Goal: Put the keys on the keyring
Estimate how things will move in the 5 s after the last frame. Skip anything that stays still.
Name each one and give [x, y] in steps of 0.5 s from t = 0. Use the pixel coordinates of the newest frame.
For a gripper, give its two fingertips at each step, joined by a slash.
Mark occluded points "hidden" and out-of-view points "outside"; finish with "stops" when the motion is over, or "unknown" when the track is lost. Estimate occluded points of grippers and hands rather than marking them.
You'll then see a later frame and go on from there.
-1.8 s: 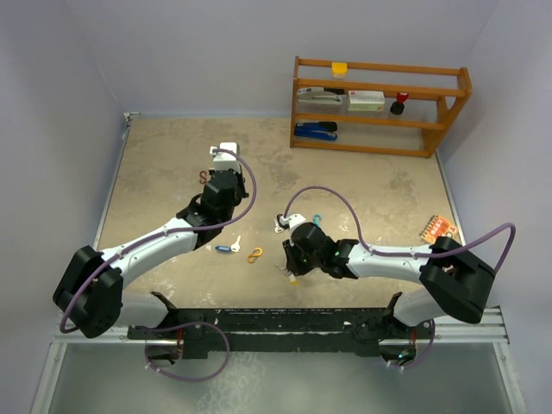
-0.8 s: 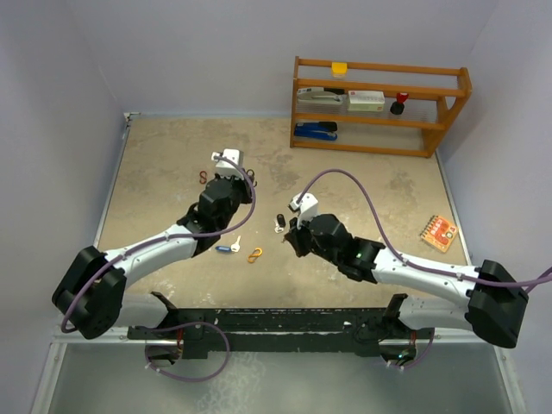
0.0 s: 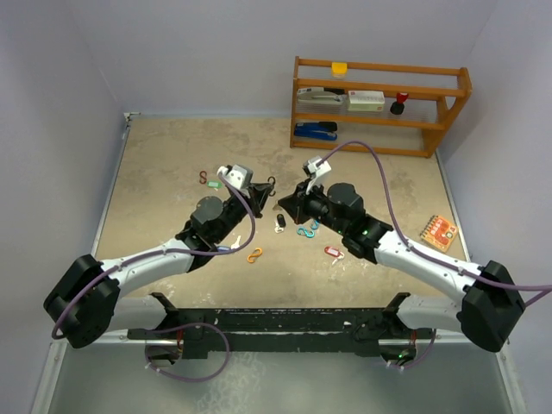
robot's left gripper: [272, 184]/[273, 185] [276, 188]/[277, 189] [276, 191]/[277, 191] [277, 191]/[278, 192] [276, 190]/[277, 191] [275, 192]/[277, 193] [276, 192]/[277, 193] [272, 191]/[274, 192] [264, 182]/[265, 183] [247, 176]/[248, 176] [241, 171]/[243, 172]
robot's right gripper: [279, 201]/[279, 201] [276, 198]/[276, 198] [282, 193]/[282, 193] [281, 196]/[281, 196] [280, 198]/[280, 198] [279, 199]/[279, 199] [282, 198]/[282, 198] [280, 202]/[287, 200] [291, 201]/[306, 198] [300, 213]/[316, 208] [302, 219]/[318, 214]

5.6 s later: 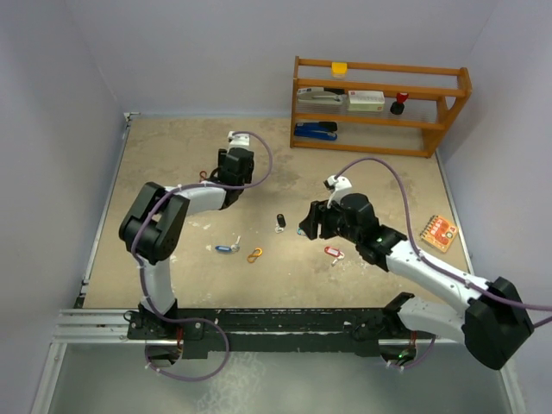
robot's left gripper: [228, 168]/[243, 169] [233, 171]/[254, 172] [236, 221]/[258, 226] [247, 247]/[268, 257] [246, 251]/[266, 260] [250, 251]/[266, 258] [253, 252]/[264, 256] [255, 254]/[260, 256] [256, 253]/[257, 254] [265, 201]/[267, 202] [267, 177]/[269, 178]
robot's right gripper: [300, 224]/[316, 219] [293, 228]/[308, 223] [300, 226]/[320, 221] [305, 223]/[326, 219] [308, 223]/[330, 219] [309, 223]/[331, 219] [309, 223]/[331, 219] [309, 223]/[331, 219] [310, 223]/[333, 219] [318, 238]/[342, 235] [327, 249]/[344, 248]

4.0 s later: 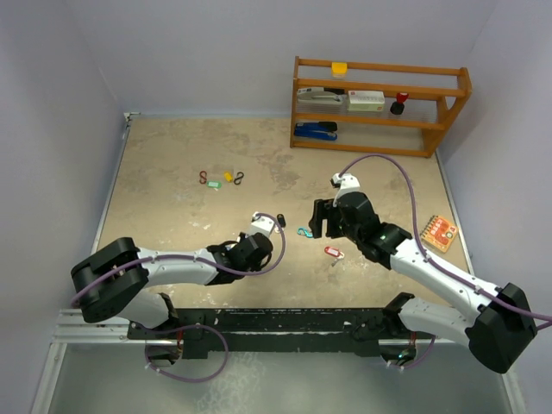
key with red tag: [334, 254] [334, 254] [334, 254] [334, 254] [334, 254] [333, 253] [330, 243] [323, 238] [315, 250] stops
robot's left gripper: [256, 253]/[257, 254] [265, 201]/[267, 201] [267, 177]/[269, 178] [266, 176]/[268, 176] [265, 175]/[266, 176] [264, 175]/[265, 176] [264, 179]/[265, 179] [269, 178]/[270, 178] stops
robot's right gripper: [310, 223]/[333, 219] [319, 238]/[342, 236] [328, 249]/[344, 248] [335, 248]/[344, 248] [338, 247]/[340, 247] [338, 248]/[339, 248] [334, 226]/[334, 226] [327, 231]/[327, 231] [319, 243]/[319, 243] [316, 244]/[322, 242] [313, 245]/[322, 243]

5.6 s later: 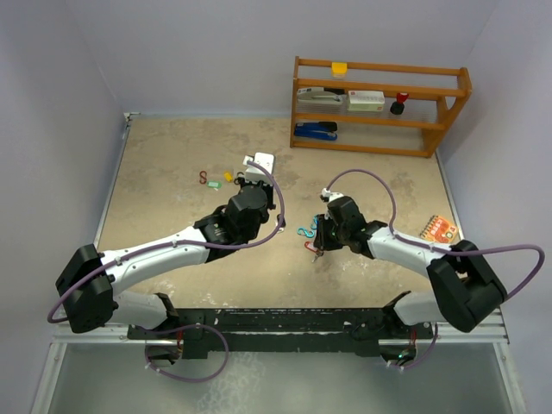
orange S-shaped carabiner: hidden hidden hidden hidden hidden hidden hidden hidden [273, 183] [286, 190] [300, 204]
key with red tag: [314, 250] [310, 250] [303, 251] [300, 252] [300, 252] [300, 252] [299, 254] [301, 252] [305, 233] [304, 226] [304, 221]
robot's left gripper: [266, 177]/[268, 178] [266, 178]/[267, 178] [266, 178]/[267, 178] [266, 178]/[268, 178] [265, 177]/[267, 177] [263, 178]/[265, 178] [263, 178]/[265, 178] [263, 178]/[264, 178] [270, 178]/[271, 178] [285, 185]/[286, 185] [300, 199]/[301, 200]
robot's right gripper: [314, 244]/[319, 243] [317, 245]/[318, 245] [319, 242]/[319, 242] [308, 246]/[316, 245] [301, 251]/[309, 251] [299, 250]/[306, 250] [302, 251]/[304, 251] [304, 246]/[304, 246] [308, 223]/[308, 223] [307, 218]/[307, 218] [306, 213]/[306, 213]

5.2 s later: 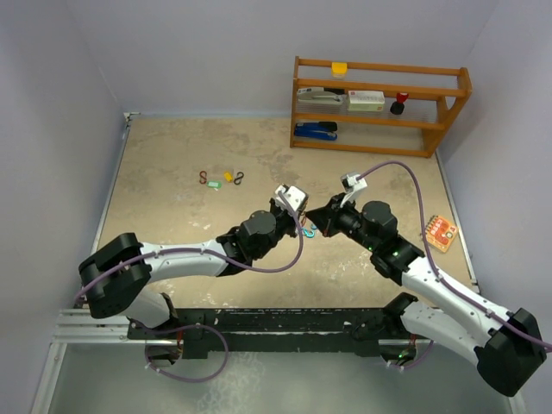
robot's left gripper: [303, 204]/[305, 205] [305, 207]/[306, 208] [305, 206]/[306, 207] [306, 208]/[308, 209] [307, 208]/[308, 209] [306, 209]/[307, 210] [305, 209]/[306, 210] [294, 196]/[295, 197] [250, 185]/[252, 185] [229, 191]/[231, 191] [218, 193]/[231, 191]
robot's right gripper: [307, 212]/[307, 212] [306, 212]/[306, 212] [306, 212]/[306, 212] [307, 215]/[307, 215] [308, 215]/[308, 215] [309, 214]/[309, 214] [308, 215]/[309, 215] [308, 218]/[318, 215] [310, 220]/[322, 217] [308, 227]/[320, 224] [305, 236]/[318, 233]

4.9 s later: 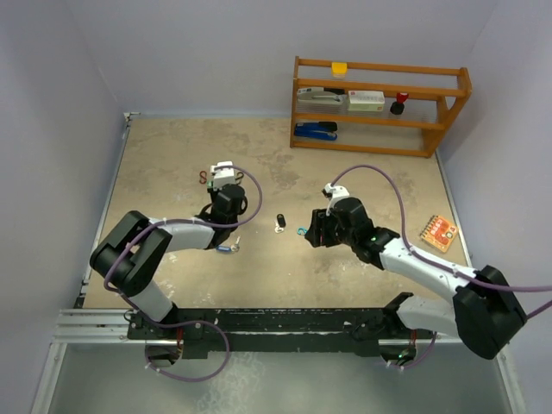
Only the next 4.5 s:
robot's left gripper: [223, 192]/[227, 192] [208, 187]/[231, 183] [205, 179]/[229, 174] [205, 179]/[229, 175] [205, 177]/[229, 173] [205, 177]/[229, 173] [205, 177]/[229, 173] [205, 177]/[230, 173] [210, 175]/[234, 173] [209, 201]/[230, 199]
robot's right gripper: [306, 235]/[319, 232] [299, 228]/[314, 225] [301, 232]/[317, 229] [301, 224]/[319, 225] [304, 223]/[322, 225] [305, 222]/[320, 224] [309, 220]/[320, 221] [315, 219]/[315, 219] [324, 217]/[324, 217] [299, 220]/[299, 220]

